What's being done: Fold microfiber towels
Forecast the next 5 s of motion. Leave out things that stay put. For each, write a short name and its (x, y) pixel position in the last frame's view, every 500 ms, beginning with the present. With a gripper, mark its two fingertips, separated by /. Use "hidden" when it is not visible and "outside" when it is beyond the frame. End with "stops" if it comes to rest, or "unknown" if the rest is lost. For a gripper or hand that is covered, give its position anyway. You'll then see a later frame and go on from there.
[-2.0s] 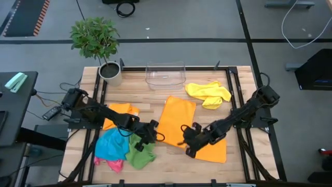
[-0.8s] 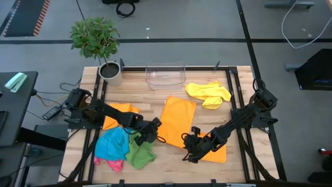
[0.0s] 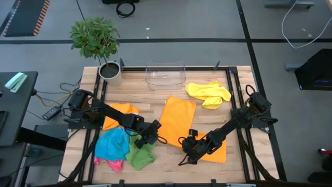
orange microfiber towel: (175, 122) (175, 122) (175, 122) (175, 123) (173, 126) (172, 129) (173, 127) (172, 127) (172, 127) (173, 126) (175, 123)
robot's left gripper: (157, 137)/(153, 141) (159, 134)/(155, 139) (158, 135)/(156, 137) (157, 137)/(157, 137) (154, 139)/(154, 140) (159, 127)/(159, 127) (159, 121)/(159, 121) (157, 117)/(158, 120) (160, 118)/(160, 118) (159, 119)/(160, 120) (165, 124)/(165, 124)
robot's right gripper: (183, 151)/(184, 144) (184, 151)/(183, 145) (183, 150)/(183, 144) (184, 148)/(184, 147) (187, 145)/(187, 145) (188, 128)/(188, 128) (187, 119)/(187, 119) (185, 115)/(187, 113) (186, 128)/(186, 128) (186, 132)/(186, 131) (187, 116)/(187, 116)

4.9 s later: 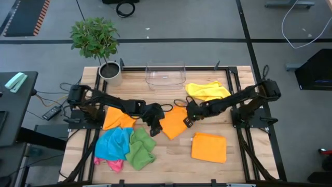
robot's left gripper: (163, 129)/(163, 129) (163, 123)/(163, 123) (166, 135)/(166, 136) (171, 119)/(171, 119) (169, 113)/(169, 113) (168, 113)/(168, 113) (169, 127)/(169, 131) (169, 107)/(171, 110) (168, 109)/(172, 113) (168, 112)/(171, 116) (170, 114)/(170, 115)
robot's right gripper: (188, 117)/(188, 117) (187, 124)/(187, 124) (188, 118)/(188, 118) (184, 132)/(184, 132) (184, 137)/(184, 137) (183, 136)/(184, 136) (188, 137)/(189, 135) (190, 117)/(193, 115) (190, 115)/(194, 113) (187, 115)/(191, 113) (189, 113)/(190, 113)

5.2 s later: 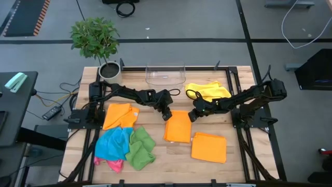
orange microfiber towel: (178, 126) (175, 123) (173, 126) (170, 129) (166, 133) (166, 133) (168, 131) (170, 129) stops
robot's left gripper: (171, 114)/(171, 114) (170, 110)/(170, 110) (168, 114)/(168, 114) (167, 115)/(167, 115) (160, 128)/(160, 129) (161, 122)/(161, 122) (166, 107)/(166, 112) (166, 121)/(167, 128) (170, 141)/(169, 147) stops
robot's right gripper: (189, 113)/(190, 113) (189, 112)/(189, 112) (189, 119)/(189, 119) (183, 128)/(183, 128) (175, 140)/(175, 140) (181, 134)/(181, 134) (183, 126)/(183, 126) (186, 122)/(186, 121) (189, 120)/(190, 115) (193, 126)/(191, 121) (190, 128)/(187, 123)

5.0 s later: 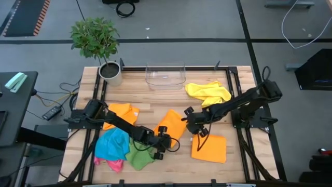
orange microfiber towel: (172, 128) (177, 130) (182, 133) (193, 152) (211, 154) (213, 152) (211, 149) (209, 147) stops
robot's left gripper: (169, 141)/(168, 147) (168, 142)/(168, 144) (172, 138)/(172, 138) (177, 151)/(177, 151) (200, 159)/(200, 159) (203, 154)/(203, 154) (197, 140)/(198, 140) (194, 133)/(197, 135) (193, 133)/(198, 138) (195, 141)/(197, 144) (195, 138)/(197, 141)
robot's right gripper: (190, 128)/(187, 123) (188, 125)/(187, 123) (194, 124)/(194, 124) (212, 157)/(212, 157) (225, 166)/(225, 166) (233, 151)/(233, 151) (227, 142)/(227, 142) (225, 141)/(226, 140) (224, 141)/(228, 139) (223, 149)/(227, 147) (223, 150)/(227, 148)

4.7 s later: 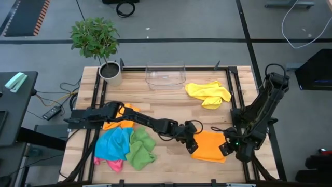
robot's left gripper: (195, 140)/(197, 143) (195, 137)/(197, 140) (194, 138)/(196, 140) (194, 137)/(196, 140) (194, 137)/(196, 139) (194, 139)/(196, 141) (199, 139)/(200, 140) (197, 133)/(197, 133) (196, 133)/(197, 134) (194, 130)/(194, 130) (147, 124)/(149, 128)
robot's right gripper: (223, 150)/(227, 148) (226, 152)/(230, 150) (220, 151)/(224, 149) (221, 150)/(222, 150) (224, 155)/(224, 155) (227, 156)/(230, 155) (225, 146)/(226, 146) (221, 134)/(221, 134) (225, 152)/(226, 152) (225, 149)/(225, 149) (214, 140)/(214, 140)

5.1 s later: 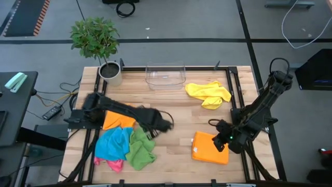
orange microfiber towel: (120, 116) (120, 116) (120, 116) (120, 116) (120, 116) (130, 115) (163, 124) (176, 133) (174, 134) stops
robot's left gripper: (143, 120)/(145, 124) (135, 107)/(139, 110) (135, 109)/(140, 111) (143, 106)/(145, 108) (133, 111)/(141, 115) (141, 116)/(141, 116) (167, 120)/(167, 121) (157, 137)/(158, 137) (156, 139)/(157, 140) (155, 137)/(157, 141) (148, 127)/(152, 133)
robot's right gripper: (212, 140)/(212, 139) (205, 134)/(206, 134) (200, 130)/(200, 130) (199, 130)/(200, 129) (200, 129)/(200, 129) (200, 129)/(200, 129) (199, 128)/(199, 127) (197, 126)/(200, 122) (201, 123)/(204, 119) (202, 123)/(203, 121) (202, 121)/(202, 121)

